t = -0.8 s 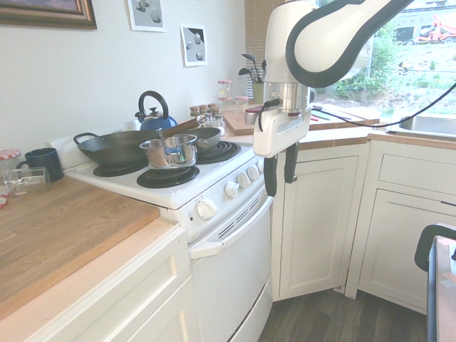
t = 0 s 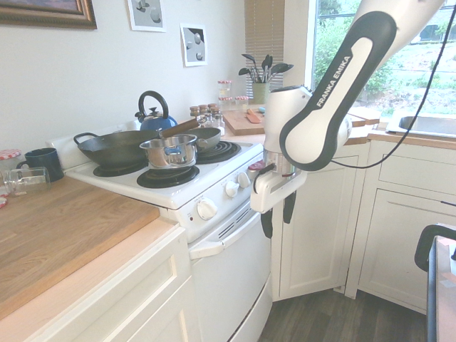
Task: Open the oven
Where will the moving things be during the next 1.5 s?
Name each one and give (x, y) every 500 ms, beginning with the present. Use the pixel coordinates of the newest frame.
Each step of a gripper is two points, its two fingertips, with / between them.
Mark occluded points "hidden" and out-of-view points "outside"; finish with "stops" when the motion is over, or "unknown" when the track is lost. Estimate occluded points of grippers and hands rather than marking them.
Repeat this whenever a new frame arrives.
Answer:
robot gripper: (269, 237)/(286, 223) (243, 228)/(260, 215) (236, 232)/(252, 219) (239, 237)/(254, 224)

